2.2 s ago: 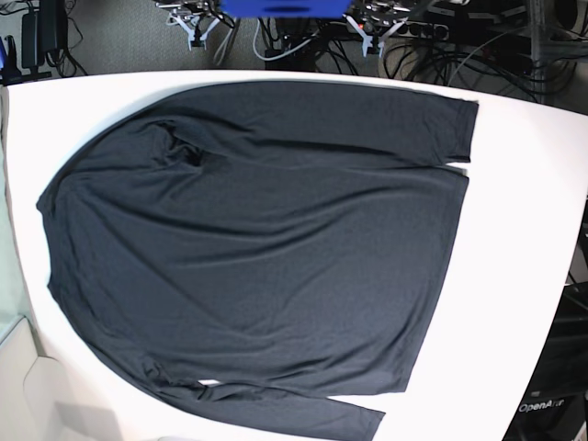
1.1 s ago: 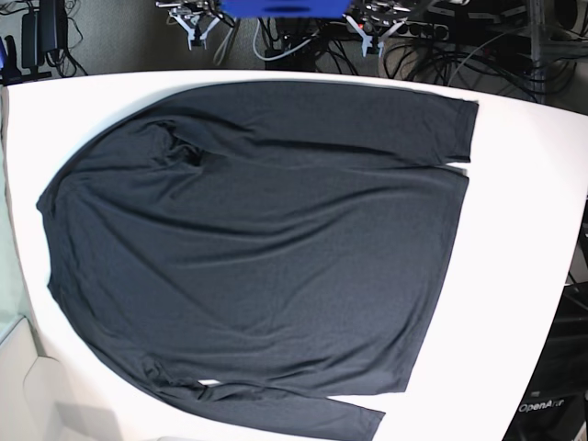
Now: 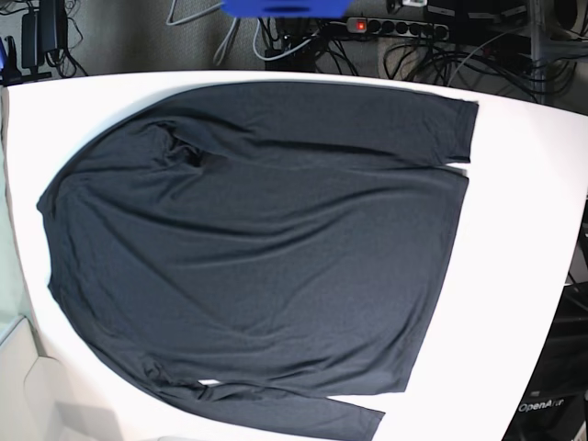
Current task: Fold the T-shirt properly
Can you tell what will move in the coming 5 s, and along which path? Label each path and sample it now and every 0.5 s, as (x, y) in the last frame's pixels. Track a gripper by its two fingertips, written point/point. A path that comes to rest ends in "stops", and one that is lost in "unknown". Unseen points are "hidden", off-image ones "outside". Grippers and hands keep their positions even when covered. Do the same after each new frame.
robot's left gripper: (389, 11)/(389, 11) outside outside (477, 94)/(477, 94) (504, 119)/(504, 119) (510, 120)/(483, 126) (492, 110)/(467, 118) (468, 117)/(442, 122) (459, 115)/(458, 115) stops
robot's right gripper: outside outside (114, 1)/(112, 1) (121, 116)/(118, 116) (142, 143)/(131, 144) (146, 150)/(135, 152) (152, 148)/(131, 150) (152, 154)/(130, 156) (149, 163)/(127, 165) (124, 144)/(104, 139) (136, 132)/(117, 125)

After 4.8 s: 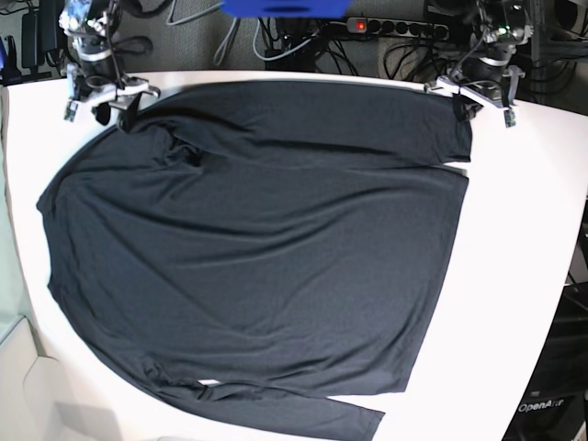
dark long-sleeved T-shirt: (259, 247) (259, 248) (258, 250) (259, 261) (260, 273) (260, 281) stops
robot's left gripper: (459, 115)/(459, 115) (459, 115)/(458, 115) (461, 131)/(460, 131) (471, 155)/(470, 156) (488, 206)/(487, 206) (475, 215)/(474, 215) (471, 219)/(470, 220) (473, 230)/(472, 230) (454, 234)/(453, 235) (446, 242)/(445, 242) (461, 231)/(425, 246)
robot's right gripper: (132, 132)/(113, 126) (133, 137)/(121, 133) (125, 140)/(123, 140) (111, 179)/(109, 179) (103, 224)/(101, 223) (104, 230)/(102, 229) (101, 233)/(100, 233) (103, 233)/(101, 233) (103, 233)/(101, 233) (103, 232)/(101, 231) (112, 231)/(91, 225)

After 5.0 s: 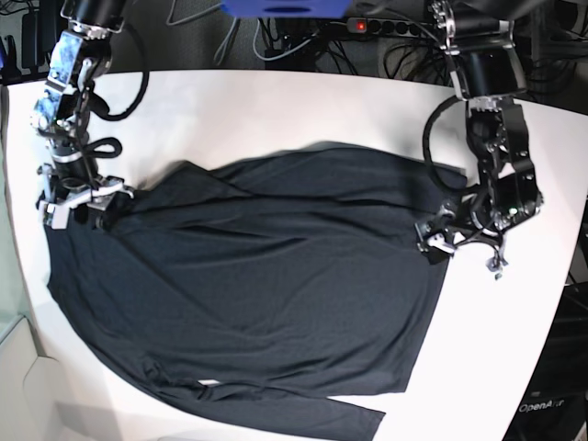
robot's left gripper: (461, 231)/(425, 246) (458, 184)/(422, 196) (459, 168)/(423, 179) (464, 176)/(432, 188) (456, 185)/(455, 185) (436, 168)/(436, 168) (453, 165)/(452, 165) (461, 198)/(460, 198) (463, 204)/(463, 204) (470, 191)/(470, 191) (461, 186)/(460, 187)
robot's right gripper: (112, 231)/(91, 225) (103, 211)/(82, 204) (97, 201)/(77, 193) (98, 200)/(77, 193) (98, 200)/(77, 193) (99, 193)/(78, 186) (99, 187)/(78, 180) (99, 190)/(78, 182) (98, 183)/(79, 173) (98, 180)/(79, 169) (102, 181)/(74, 166)

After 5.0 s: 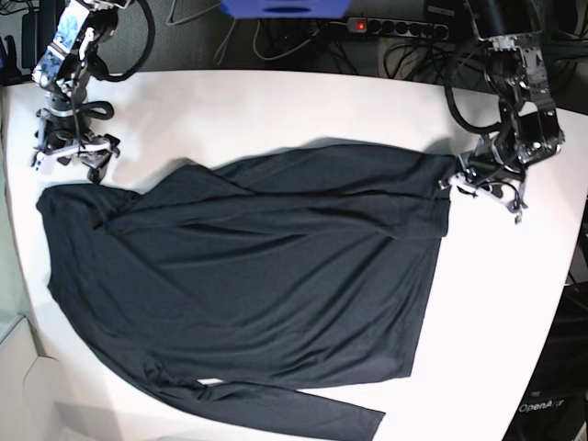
dark long-sleeved T-shirt: (254, 277) (254, 277) (254, 278) (254, 278) (254, 279) (250, 289) (247, 299) (248, 303) (250, 306) stops
robot's left gripper: (461, 186)/(460, 187) (463, 205)/(463, 205) (463, 206)/(463, 206) (466, 213)/(466, 213) (469, 229)/(468, 229) (473, 257)/(472, 257) (476, 283)/(476, 283) (470, 288)/(470, 288) (469, 307)/(468, 307) (444, 310)/(444, 311) (451, 337)/(450, 337)
robot's right gripper: (102, 181)/(74, 166) (103, 193)/(75, 177) (101, 207)/(73, 190) (91, 206)/(68, 186) (88, 204)/(84, 200) (72, 210)/(71, 209) (61, 235)/(60, 234) (55, 255)/(54, 254) (62, 268)/(60, 266) (72, 283)/(71, 282) (77, 287)/(75, 285)

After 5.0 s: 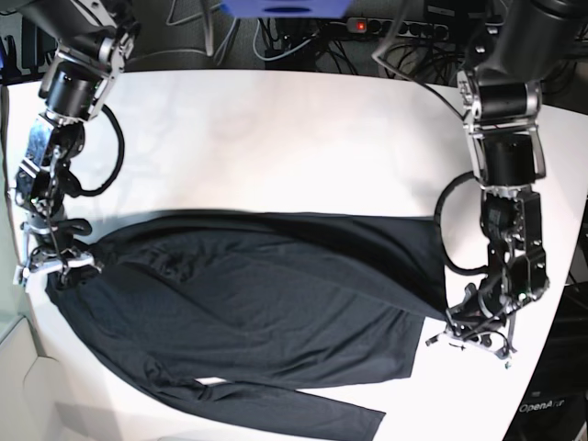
robot's left gripper: (451, 337)/(450, 337) (437, 334)/(437, 334) (459, 335)/(459, 336) (457, 335)/(456, 335) (459, 342)/(459, 342) (458, 343)/(457, 343) (464, 324)/(433, 337) (447, 311)/(416, 323) (442, 307)/(411, 319) (422, 287)/(390, 296) (448, 270)/(418, 278)
robot's right gripper: (77, 287)/(75, 285) (76, 291)/(75, 290) (58, 287)/(56, 285) (55, 287)/(53, 285) (62, 286)/(60, 285) (68, 288)/(66, 287) (68, 288)/(66, 287) (76, 292)/(58, 279) (55, 280)/(37, 262) (75, 283)/(58, 269) (58, 295)/(40, 280)

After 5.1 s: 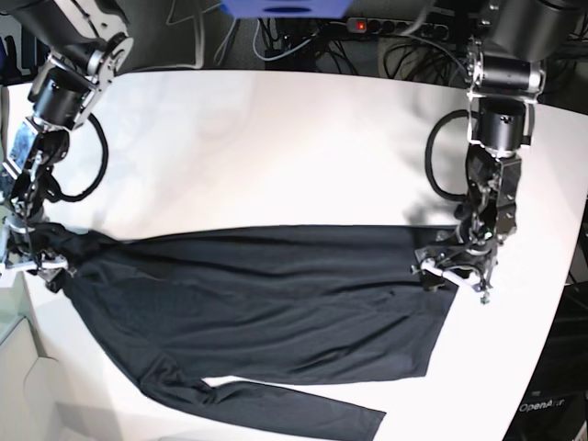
dark long-sleeved T-shirt: (259, 313) (285, 306) (286, 306) (286, 306) (286, 306) (286, 306) (286, 306) (286, 306) (286, 306) (285, 304) (282, 301)
robot's left gripper: (456, 267)/(427, 276) (487, 258)/(457, 267) (488, 258)/(458, 266) (487, 259)/(458, 267) (484, 261)/(454, 269) (484, 261)/(454, 269) (485, 261)/(455, 269) (485, 261)/(455, 269) (487, 261)/(457, 268) (491, 260)/(461, 268) (504, 254)/(475, 262)
robot's right gripper: (60, 293)/(42, 279) (94, 259)/(74, 247) (122, 257)/(103, 244) (135, 274)/(115, 263) (151, 277)/(131, 264) (159, 270)/(144, 261) (141, 265)/(140, 264) (136, 269)/(126, 263) (144, 260)/(126, 250) (139, 249)/(135, 246) (108, 249)/(104, 246)

